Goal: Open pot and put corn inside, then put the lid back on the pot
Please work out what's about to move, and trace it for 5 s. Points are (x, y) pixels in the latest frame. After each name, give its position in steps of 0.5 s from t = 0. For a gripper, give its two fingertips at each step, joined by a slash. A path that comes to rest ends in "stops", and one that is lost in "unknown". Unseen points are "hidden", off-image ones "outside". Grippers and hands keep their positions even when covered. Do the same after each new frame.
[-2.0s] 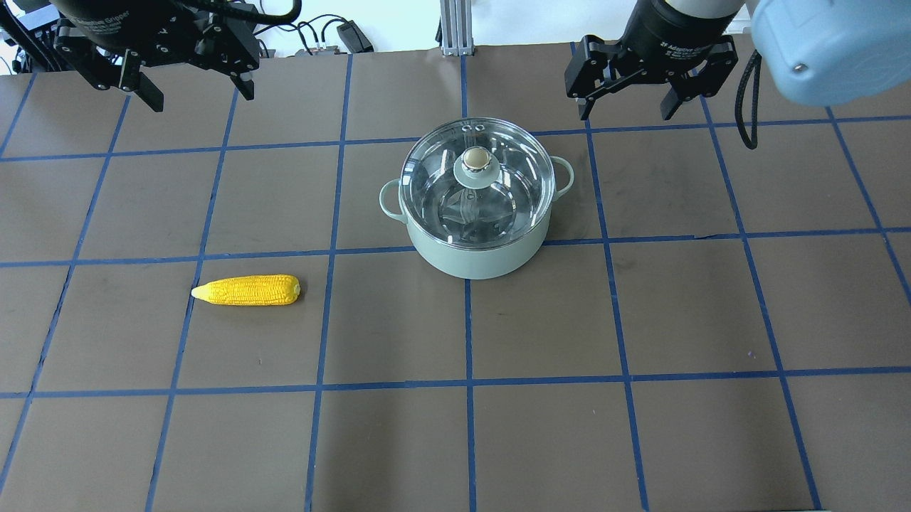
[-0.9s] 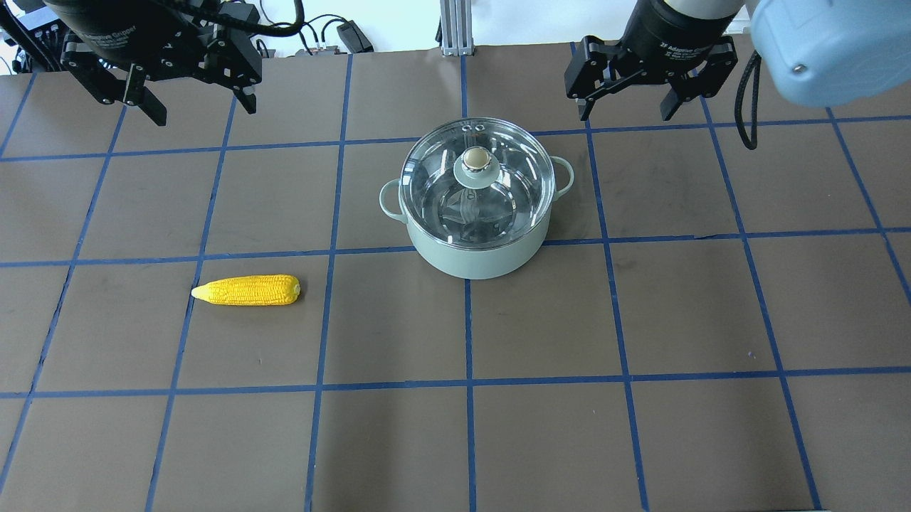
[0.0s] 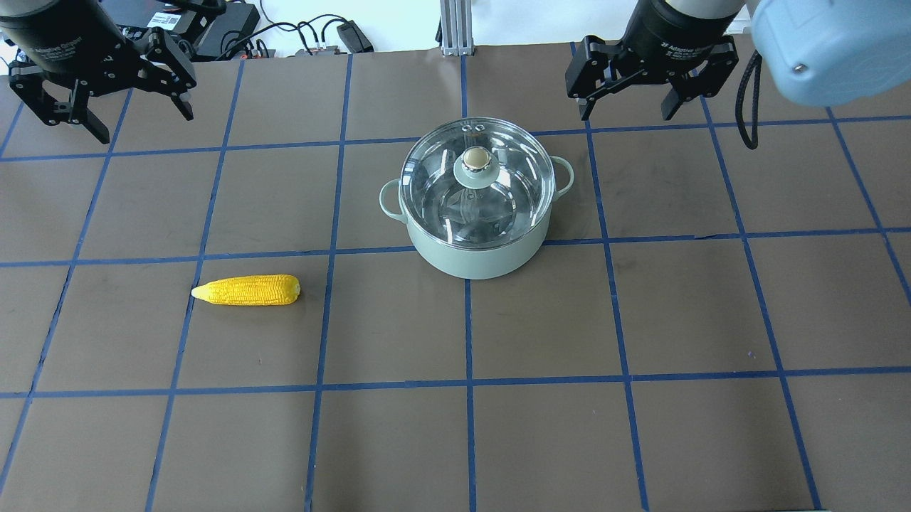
robot's left gripper: (110, 139)/(186, 117) (116, 195)/(184, 162) (134, 232)/(190, 192) (182, 236)/(219, 191) (208, 265)/(234, 221) (227, 286)/(248, 242) (241, 299)/(260, 258) (240, 311)/(259, 271) (244, 311)/(259, 279) (249, 305)/(257, 290) (243, 297)/(250, 283)
robot's right gripper: (587, 113)/(662, 113) (587, 113)/(662, 113) (587, 113)/(662, 113) (587, 113)/(662, 113) (588, 113)/(663, 113) (588, 112)/(663, 111) (588, 113)/(663, 113) (587, 112)/(662, 113) (528, 102)/(596, 109) (467, 140)/(528, 143) (446, 160)/(503, 162)

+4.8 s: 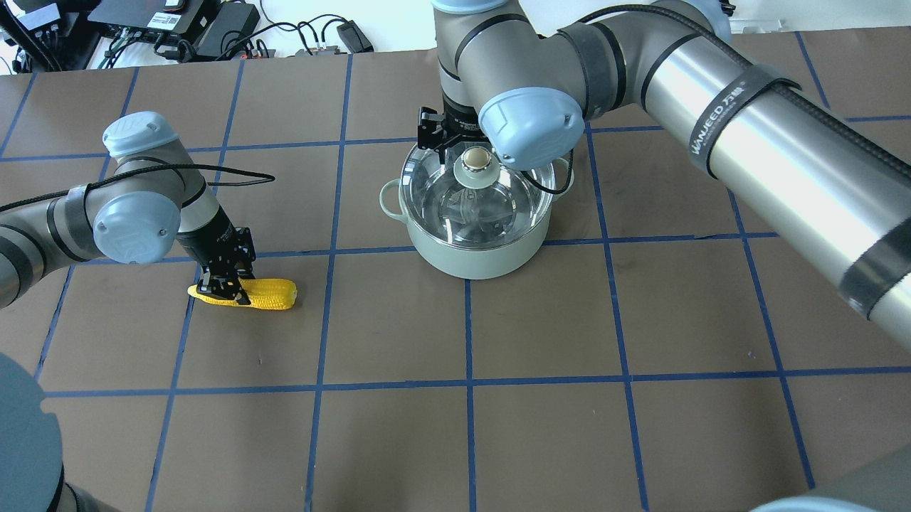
yellow corn cob: (243, 293) (227, 277) (211, 259) (209, 248) (223, 227) (241, 201) (294, 156) (369, 136) (436, 148) (463, 158) (475, 170)
glass pot lid with knob: (477, 182) (477, 182) (477, 182) (475, 182) (487, 171) (508, 156) (591, 145) (650, 151) (663, 160) stops
robot's left gripper: (248, 302)/(254, 288) (231, 285)/(238, 271) (218, 270)/(225, 255) (213, 258)/(220, 243) (222, 246)/(228, 230) (246, 213)/(252, 196) (299, 165)/(302, 148) (383, 142)/(383, 124) (442, 160)/(443, 143) (469, 168)/(469, 151) (480, 178)/(480, 162)
robot's right gripper: (451, 158)/(510, 160) (448, 157)/(502, 158) (453, 155)/(507, 158) (456, 158)/(502, 161) (466, 158)/(496, 160) (495, 124)/(528, 127) (581, 103)/(622, 105) (634, 116)/(679, 114) (641, 122)/(686, 118) stops

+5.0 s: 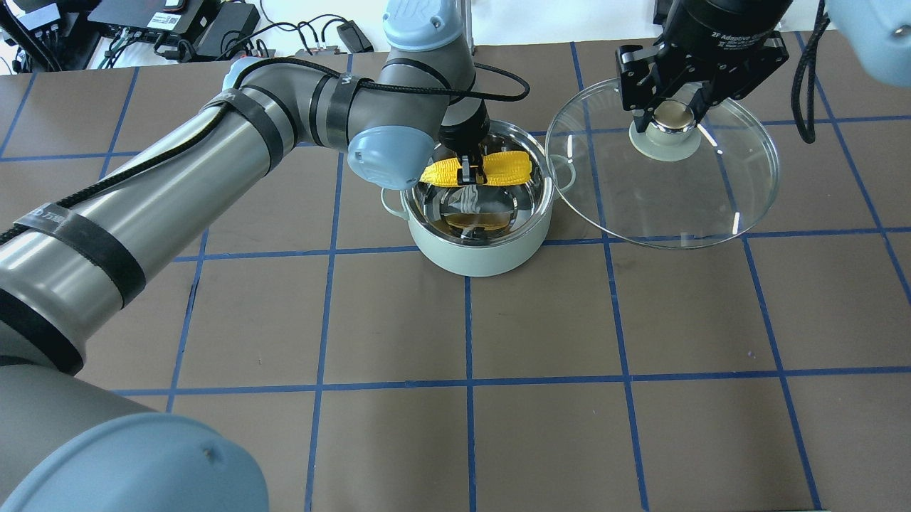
glass pot lid with knob: (663, 161) (663, 161) (663, 161) (663, 161) (664, 160) (662, 156) (573, 157) (477, 161) (468, 174) (474, 180) (475, 181)
robot's left gripper: (480, 180)/(480, 163) (481, 187)/(481, 171) (480, 191)/(480, 169) (479, 201)/(480, 154) (473, 194)/(477, 146) (454, 170)/(472, 115) (351, 155)/(382, 104) (219, 130)/(271, 86) (182, 115)/(248, 84) (172, 117)/(241, 92) (216, 131)/(289, 112)
robot's right gripper: (641, 124)/(686, 120) (641, 123)/(686, 119) (642, 123)/(687, 119) (642, 123)/(687, 119) (642, 123)/(687, 118) (646, 119)/(691, 116) (562, 120)/(601, 117) (468, 130)/(501, 130) (455, 147)/(487, 147) (464, 158)/(495, 158) (464, 160)/(495, 159)

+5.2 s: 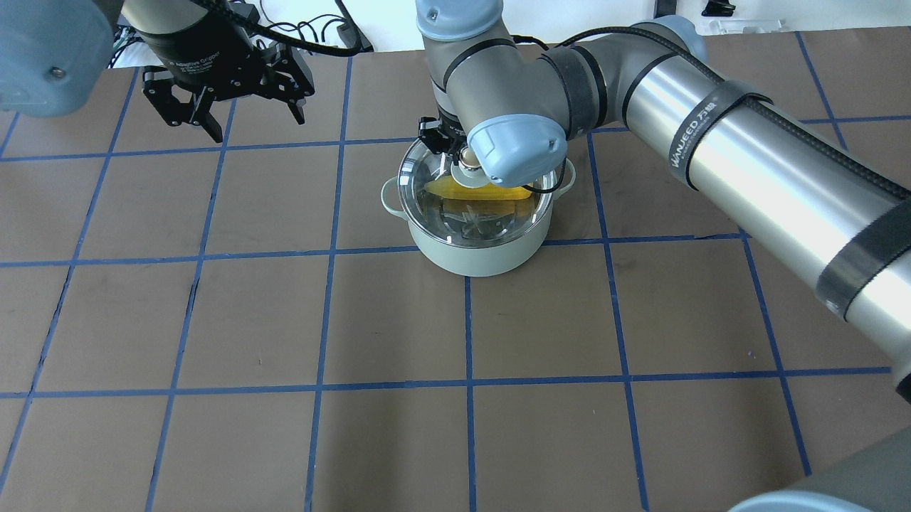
robot's left gripper: (223, 136)/(297, 118) (217, 148)/(294, 134) (216, 150)/(294, 138) stops
robot's right gripper: (464, 160)/(494, 159) (465, 157)/(495, 157) (466, 155)/(497, 155) (466, 155)/(496, 155) (466, 158)/(497, 158) (466, 159)/(497, 159) (458, 153)/(507, 151) (504, 114)/(570, 114) (594, 112)/(676, 109) (605, 112)/(689, 109) (606, 116)/(690, 113)

